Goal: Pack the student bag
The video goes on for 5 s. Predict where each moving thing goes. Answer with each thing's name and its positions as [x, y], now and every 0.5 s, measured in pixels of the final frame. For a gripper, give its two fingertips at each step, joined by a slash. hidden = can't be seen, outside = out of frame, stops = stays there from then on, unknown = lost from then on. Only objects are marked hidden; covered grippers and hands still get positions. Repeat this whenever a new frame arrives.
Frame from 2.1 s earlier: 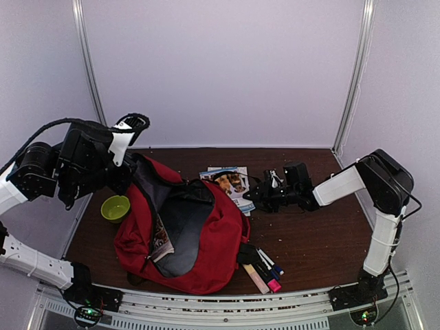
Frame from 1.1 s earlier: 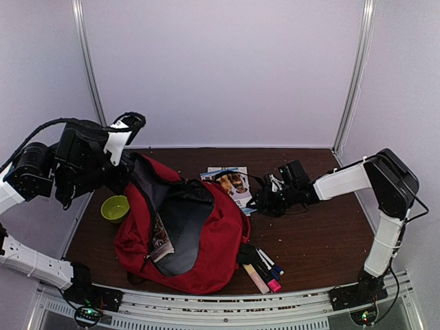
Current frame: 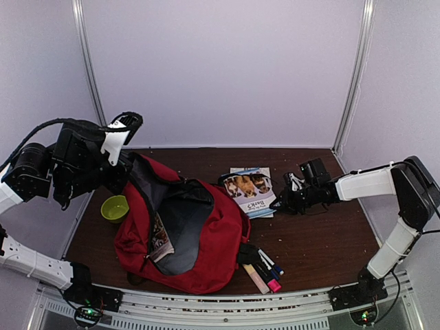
book with dogs on the cover: [249, 194] [262, 187] [301, 157] [275, 135] [215, 198] [198, 234] [186, 225] [187, 222] stops
white book with coffee cup cover: [251, 192] [255, 192] [267, 192] stops
robot's left gripper: [132, 158]/[132, 159] [132, 160]/[133, 161] [133, 161]/[134, 161] [147, 159]/[147, 160] [151, 147]/[151, 148] [168, 153]/[169, 154] [172, 152]/[173, 153] [166, 149]/[167, 150] [174, 152]/[175, 153] stops
robot's right gripper: [270, 206]/[273, 208] [278, 208]/[279, 208] [303, 186]/[304, 186] [311, 127]/[312, 127] [269, 213]/[269, 213] [232, 229]/[233, 229] [201, 201]/[210, 203] [232, 183]/[242, 182] [225, 217]/[233, 217] [235, 202]/[244, 200] [222, 212]/[229, 210]

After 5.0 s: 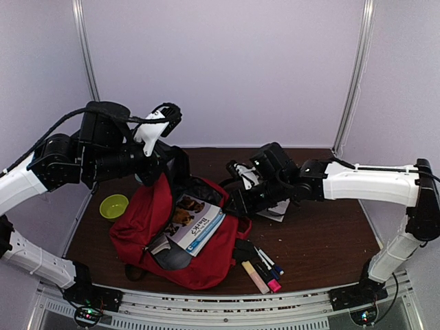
book with dogs on the cover: [188, 221] [184, 223] [199, 206] [185, 212] [164, 223] [157, 223] stops
robot's left gripper: [175, 152]/[176, 153] [175, 152]/[176, 153] [175, 152]/[176, 153] [175, 151]/[176, 151] [186, 151]/[186, 152] [182, 149]/[183, 150] stops
robot's right gripper: [223, 211]/[230, 209] [214, 217]/[214, 217] [226, 200]/[226, 200] [224, 203]/[225, 203] [192, 209]/[197, 212] [260, 153]/[273, 155] [286, 186]/[299, 194] [281, 180]/[293, 189] [281, 182]/[287, 189] [280, 181]/[289, 189] [284, 182]/[297, 189]

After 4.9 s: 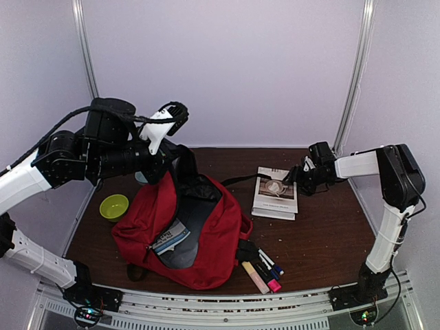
white book with coffee cup cover: [275, 193] [282, 194] [280, 194] [276, 193] [282, 172] [261, 194] [230, 231] [193, 230] [190, 230] [185, 229] [170, 225]
robot's left gripper: [181, 151]/[181, 152] [181, 151]/[181, 152] [181, 151]/[181, 152] [181, 151]/[181, 152] [172, 144]/[172, 145] [172, 138]/[172, 138] [183, 142]/[184, 143] [182, 146]/[183, 146] [182, 145]/[182, 146] [188, 148]/[189, 149] [190, 147]/[191, 148]
robot's right gripper: [284, 181]/[295, 189] [293, 182]/[304, 187] [290, 184]/[300, 190] [290, 185]/[290, 185] [299, 162]/[299, 162] [291, 150]/[291, 150] [239, 205]/[239, 205] [194, 185]/[204, 183] [245, 214]/[251, 207] [203, 226]/[207, 222] [186, 208]/[193, 204]

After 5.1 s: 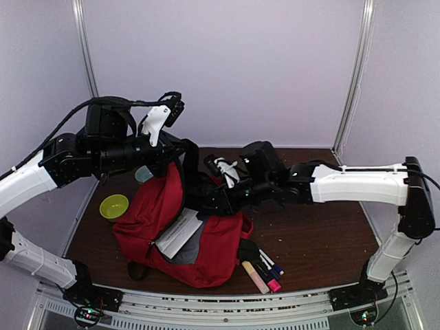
red backpack: [181, 221] [181, 220] [190, 214] [219, 199] [221, 202] [221, 202] [221, 202] [221, 202] [221, 202] [220, 202] [214, 202]
white book with coffee cup cover: [166, 224] [166, 224] [168, 223] hidden hidden hidden hidden hidden hidden hidden [207, 203]
robot's left gripper: [187, 146]/[188, 146] [185, 144]/[186, 144] [193, 136]/[205, 149] [169, 160]/[187, 186] [183, 210]/[191, 239] [186, 202]/[198, 229] [255, 177]/[271, 202] [257, 190]/[272, 213] [248, 189]/[265, 211] [252, 201]/[254, 204] [221, 177]/[222, 178]
robot's right gripper: [200, 206]/[208, 201] [225, 214]/[244, 205] [240, 198]/[240, 198] [257, 151]/[262, 153] [285, 148]/[298, 150] [281, 187]/[292, 187] [285, 207]/[295, 208] [280, 212]/[290, 214] [279, 212]/[289, 214] [279, 212]/[289, 214] [272, 209]/[283, 212]

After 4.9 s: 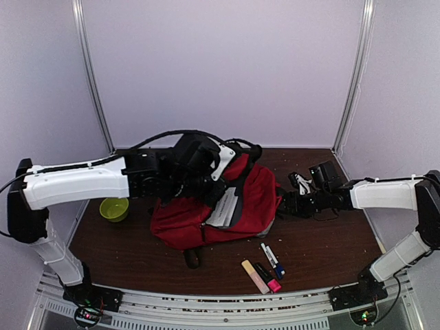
red backpack: [215, 202] [208, 197] [207, 197] [209, 200] [208, 208] [208, 208] [211, 207] [213, 207] [215, 208] [216, 215] [215, 213]
white book with coffee cup cover: [208, 204] [199, 200] [195, 197] [195, 197] [196, 203] [197, 205] [199, 206] [202, 208] [204, 211] hidden hidden
gray fabric pouch: [254, 219] [254, 219] [265, 213] [302, 182] [310, 149] [262, 200] [234, 198] [227, 194] [225, 196] hidden hidden
robot's left gripper: [224, 181]/[224, 182] [195, 162]/[195, 162] [187, 158]/[188, 158] [190, 159]/[191, 159] [204, 166]/[204, 166] [210, 167]/[210, 167] [215, 167]/[216, 168] [225, 171]/[225, 172] [228, 173]/[228, 174] [237, 181]/[249, 194] [176, 171]/[201, 188]
robot's right gripper: [273, 209]/[284, 212] [258, 215]/[269, 216] [273, 213]/[274, 213] [321, 169]/[321, 170] [305, 143]/[305, 143] [263, 200]/[263, 201] [234, 172]/[234, 172] [224, 177]/[224, 178] [238, 183]/[250, 190] [269, 205]/[283, 207] [268, 224]/[283, 225]

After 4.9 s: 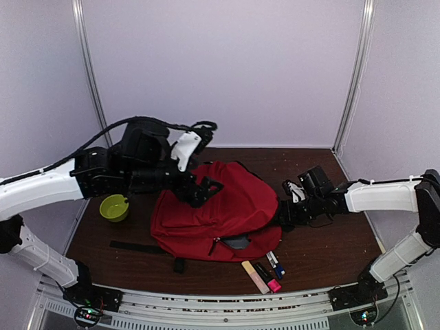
red backpack: [215, 213] [215, 212] [216, 200] [216, 200] [215, 200] [214, 200] [215, 201] [214, 202] [213, 203] [209, 209] [209, 212]
robot's left gripper: [199, 166]/[222, 188] [137, 217]/[163, 225] [172, 212]/[193, 232] [169, 217]/[187, 241] [167, 220]/[177, 232] [173, 221]/[173, 222] [181, 223]/[182, 224] [178, 218]/[178, 219] [176, 213]/[177, 213] [184, 203]/[195, 226] [247, 204]/[252, 223]
robot's right gripper: [268, 219]/[284, 220] [270, 224]/[271, 224] [275, 175]/[283, 178] [248, 217]/[257, 214] [228, 235]/[239, 230] [224, 231]/[235, 225] [232, 216]/[234, 215] [262, 197]/[262, 197] [272, 196]/[272, 196] [254, 209]/[254, 209] [270, 208]/[270, 208]

